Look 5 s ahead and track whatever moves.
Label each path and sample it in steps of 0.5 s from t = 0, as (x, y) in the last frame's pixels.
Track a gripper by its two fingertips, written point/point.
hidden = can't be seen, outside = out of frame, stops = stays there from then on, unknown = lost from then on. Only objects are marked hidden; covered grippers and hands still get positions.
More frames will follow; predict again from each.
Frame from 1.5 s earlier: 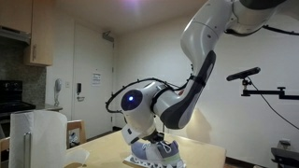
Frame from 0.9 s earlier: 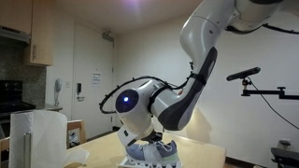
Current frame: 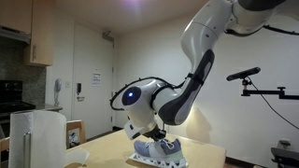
gripper: (156, 140)/(157, 140) (152, 139)/(153, 139) (151, 139)/(154, 140) (147, 141)/(159, 142) (146, 141)/(163, 141) (143, 137)/(160, 137) (135, 133)/(153, 131) (142, 143)/(160, 139) (145, 148)/(163, 144) (145, 145)/(164, 141) (151, 137)/(169, 134)

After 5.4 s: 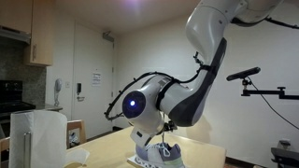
white shoelace: (163, 148) (163, 148) (163, 148) (163, 148) (163, 148) (163, 148) (163, 148) (163, 146) (162, 144) (162, 140) (162, 137)
gripper: (153, 134)/(171, 131) (158, 133)/(169, 131) (159, 133)/(169, 131) (154, 134)/(172, 131) (154, 135)/(171, 131) (159, 134)/(166, 133) (162, 134)/(163, 134) (161, 132)/(162, 132) (161, 128)/(162, 128) (163, 120)/(164, 120) (169, 110)/(170, 110)

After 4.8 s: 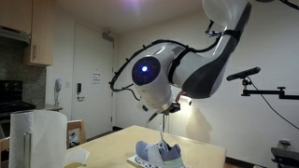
white shoelace: (162, 138) (163, 135) (163, 133) (164, 130) (165, 125) (167, 120) (167, 122) (163, 136) (160, 147) stops
gripper: (166, 114)/(167, 114) (171, 109)/(172, 109) (171, 110)/(172, 110) (171, 99)/(171, 99) (175, 85)/(176, 85) (181, 76)/(182, 76) (181, 77)/(182, 77) (178, 75)/(187, 79) (174, 73)/(192, 82) (163, 91)/(184, 99) (167, 106)/(188, 112)

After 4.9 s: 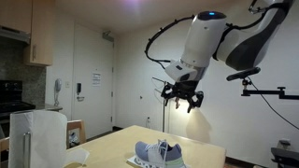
gripper: (166, 105)/(186, 111) (174, 107)/(192, 114) (170, 109)/(187, 116) (159, 113)/(175, 120) (154, 113)/(171, 119) (147, 118)/(164, 124) (146, 126)/(163, 131) (145, 126)/(160, 131) (148, 131)/(164, 135) (148, 135)/(164, 137) (147, 136)/(164, 137)

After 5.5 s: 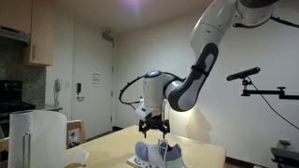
white shoelace: (162, 148) (162, 148) (162, 148) (162, 149) (158, 150) (157, 149) stops
gripper: (146, 137)/(163, 137) (145, 139)/(162, 141) (146, 140)/(163, 143) (150, 143)/(164, 144) (155, 144)/(159, 144) (154, 141)/(154, 141) (150, 138)/(159, 140) (146, 132)/(162, 134) (146, 130)/(162, 133) (141, 131)/(158, 134) (142, 136)/(158, 139)

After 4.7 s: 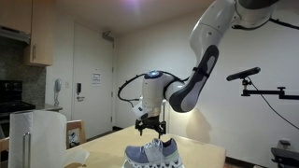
blue-grey sneaker: (154, 155) (154, 155) (154, 155) (154, 155) (153, 155) (151, 154) (151, 154) (150, 154) (149, 154) stops
white shoelace: (156, 147) (156, 148) (156, 148) (156, 148) (156, 148) (155, 148) (155, 148) (153, 148) (152, 148) stops
white paper sheet: (153, 165) (153, 165) (153, 165) (153, 165) (152, 165) (151, 164) (151, 164) (150, 163) (149, 163) (147, 162) (147, 161)
gripper: (142, 134)/(158, 137) (140, 136)/(157, 139) (138, 137)/(155, 140) (141, 138)/(158, 141) (140, 137)/(156, 140) (136, 138)/(152, 141) (135, 141)/(152, 143) (133, 139)/(150, 140) (133, 137)/(149, 139) (129, 136)/(146, 138) (127, 134)/(143, 137)

